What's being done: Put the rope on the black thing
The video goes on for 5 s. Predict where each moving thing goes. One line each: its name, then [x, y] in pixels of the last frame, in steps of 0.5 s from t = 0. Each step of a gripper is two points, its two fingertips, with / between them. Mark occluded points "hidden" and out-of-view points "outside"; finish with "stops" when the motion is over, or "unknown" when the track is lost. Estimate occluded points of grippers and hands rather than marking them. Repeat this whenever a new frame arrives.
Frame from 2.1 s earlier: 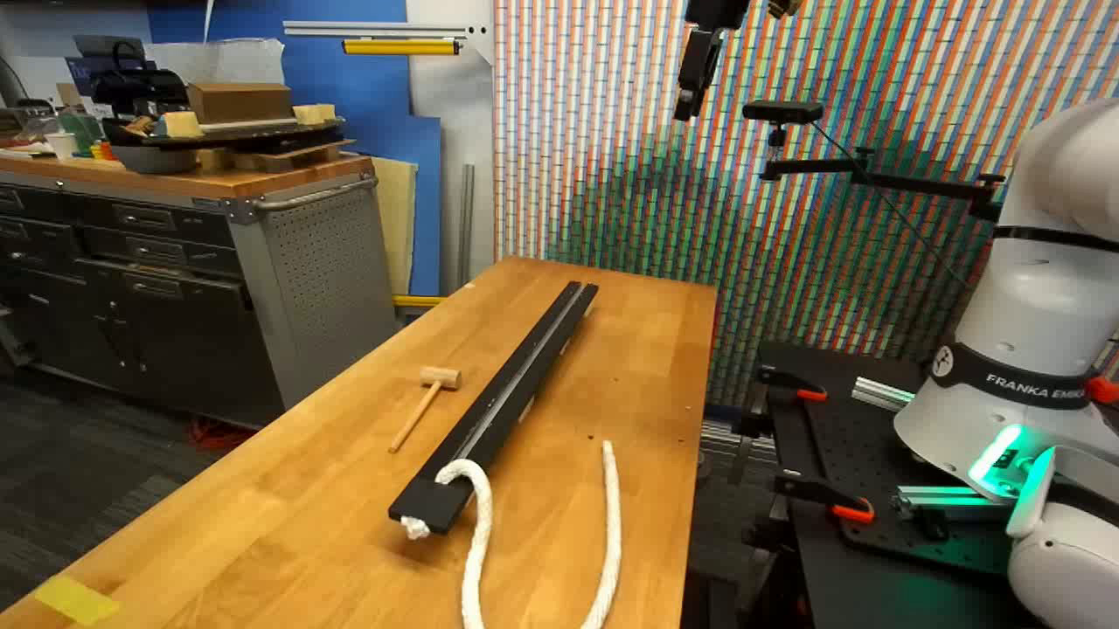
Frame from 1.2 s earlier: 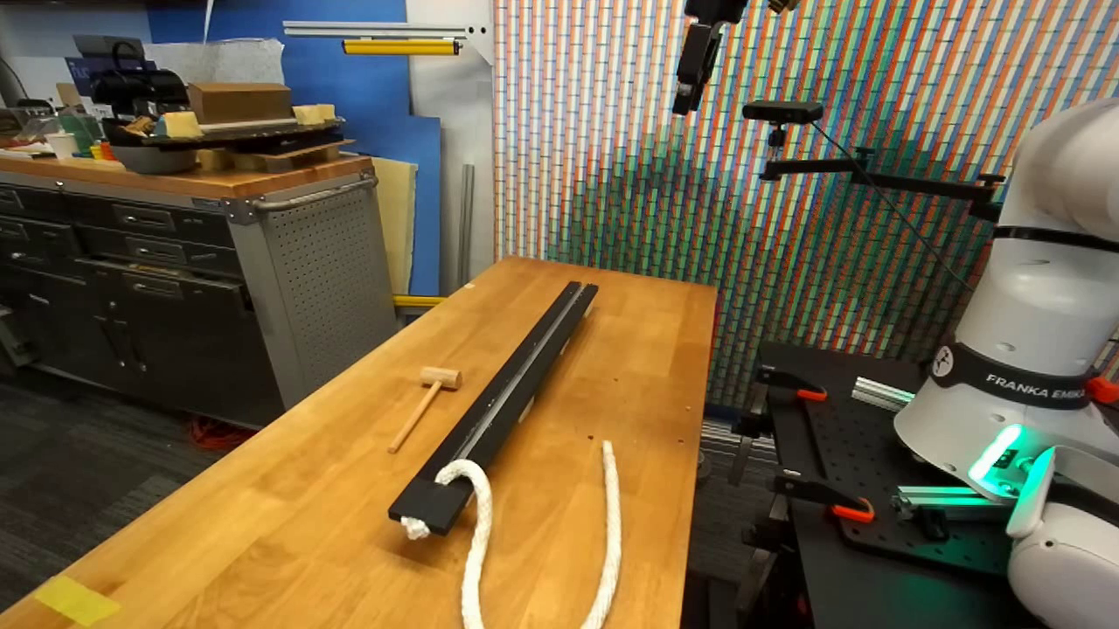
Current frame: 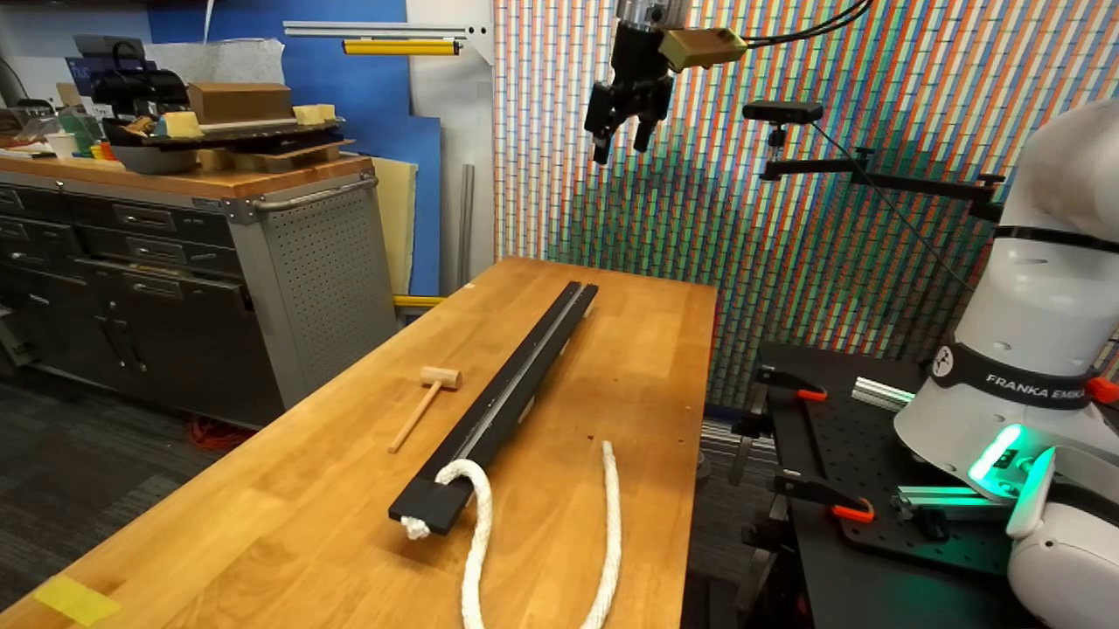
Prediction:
gripper: [637, 149]/[601, 161] [636, 168]/[591, 181] [629, 156]/[586, 169] [627, 190]/[580, 199] [625, 267]/[573, 275] [618, 344]/[562, 346] [629, 408]/[571, 408] [643, 450]/[582, 451] [626, 464]/[591, 464] [609, 459]/[602, 459] [607, 453]/[599, 453]

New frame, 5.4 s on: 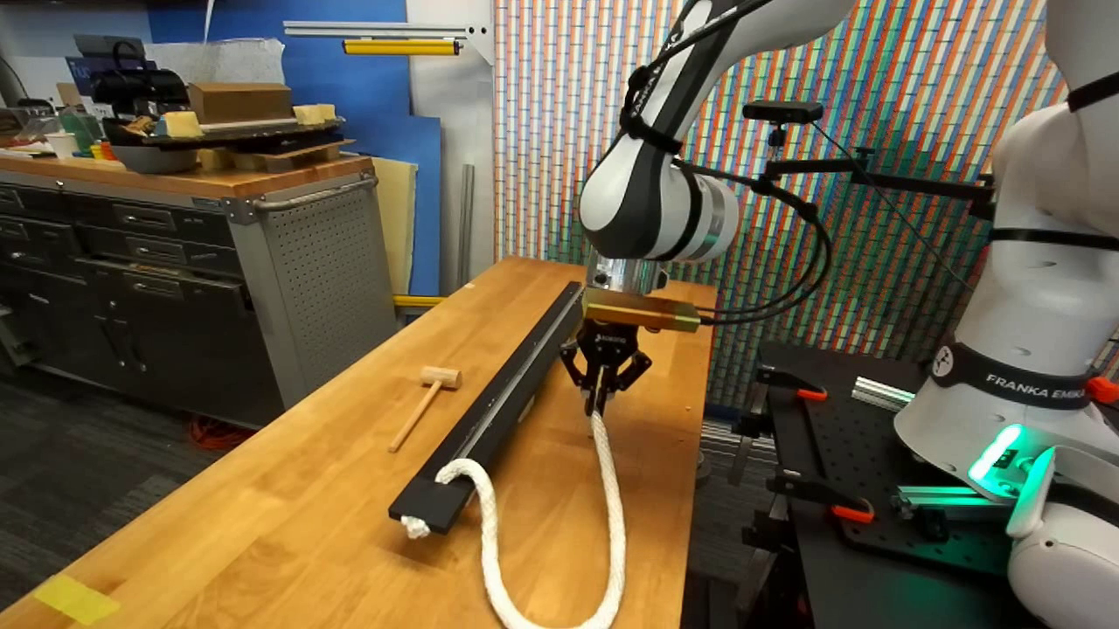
white rope: [535, 533] [535, 483] [535, 434] [534, 388] [525, 384] [515, 379] stops
gripper: [597, 416]/[591, 415] [601, 347]/[594, 346] [599, 277]/[593, 275] [597, 222]/[591, 219] [602, 199]/[597, 197] [587, 217]/[582, 215] [576, 230]/[571, 228] [583, 251]/[578, 249] [594, 266]/[589, 265] [595, 274]/[590, 273] [593, 276]/[589, 275]

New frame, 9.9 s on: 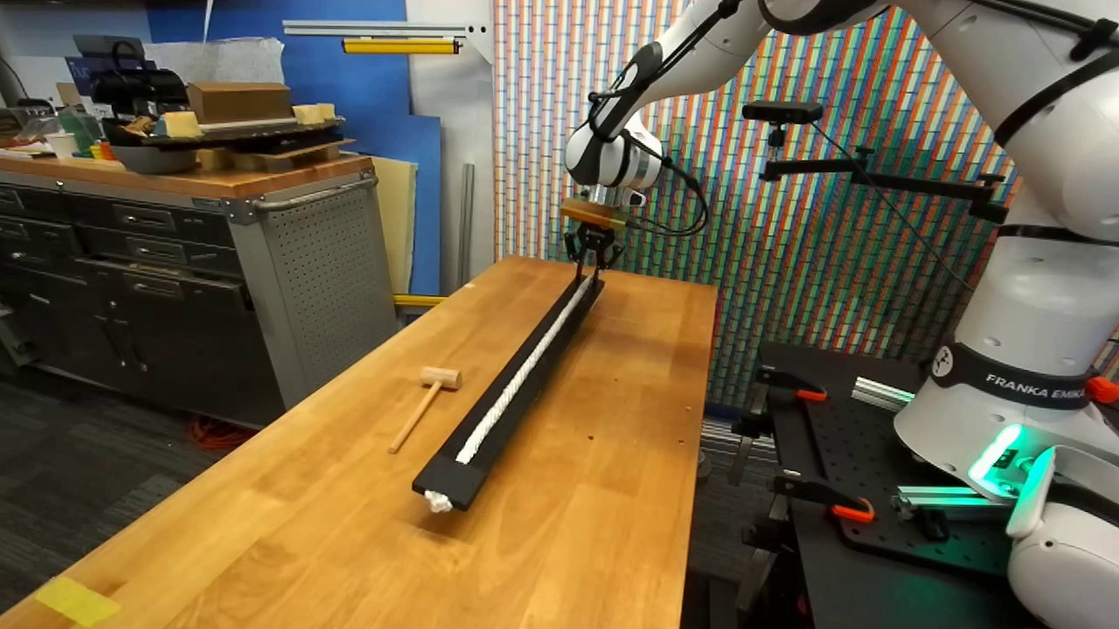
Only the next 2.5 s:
gripper: [595, 282]/[580, 278] [603, 276]/[569, 266] [595, 259]/[558, 247] [600, 247]/[556, 241] [615, 247]/[572, 251] [641, 255]/[602, 267]

